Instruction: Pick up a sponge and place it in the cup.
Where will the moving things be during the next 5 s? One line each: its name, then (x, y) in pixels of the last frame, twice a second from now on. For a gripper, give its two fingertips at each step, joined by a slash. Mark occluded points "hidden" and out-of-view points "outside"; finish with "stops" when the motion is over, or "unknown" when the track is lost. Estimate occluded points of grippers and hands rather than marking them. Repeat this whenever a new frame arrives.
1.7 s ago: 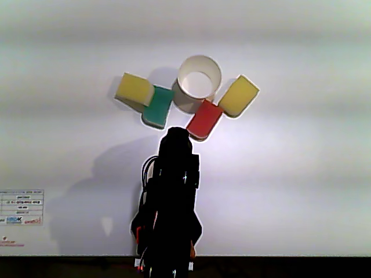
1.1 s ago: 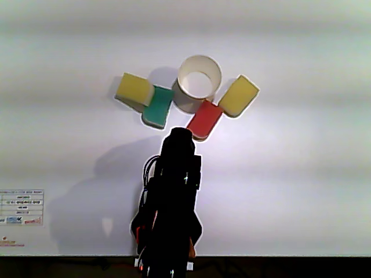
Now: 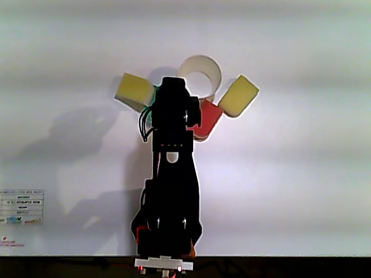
yellow sponge: (134, 92) (134, 92) (134, 92) (134, 92) (134, 92) (134, 92) hidden hidden hidden (196, 73) (205, 64)
black robot gripper: (170, 92)/(176, 92) (162, 92)/(173, 90) (153, 92)/(169, 89) (145, 92)/(166, 88) (144, 94)/(169, 90) (137, 94)/(163, 88) (136, 92)/(156, 87) (143, 87)/(156, 85) (168, 79)/(180, 79) (192, 72)/(205, 74) (202, 64)/(214, 66)

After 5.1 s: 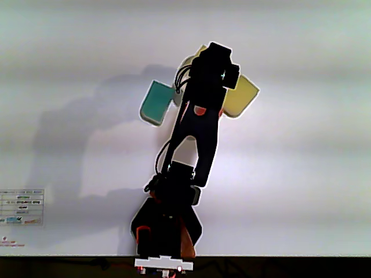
yellow sponge: (207, 63) (204, 68) (200, 74) (198, 79) stops
black robot gripper: (204, 62)/(216, 65) (201, 63)/(217, 67) (198, 64)/(217, 69) (194, 69)/(215, 74) (188, 89)/(203, 92) (183, 110)/(191, 110) (179, 123)/(186, 123) (177, 134)/(182, 135) (176, 139)/(181, 140) stops

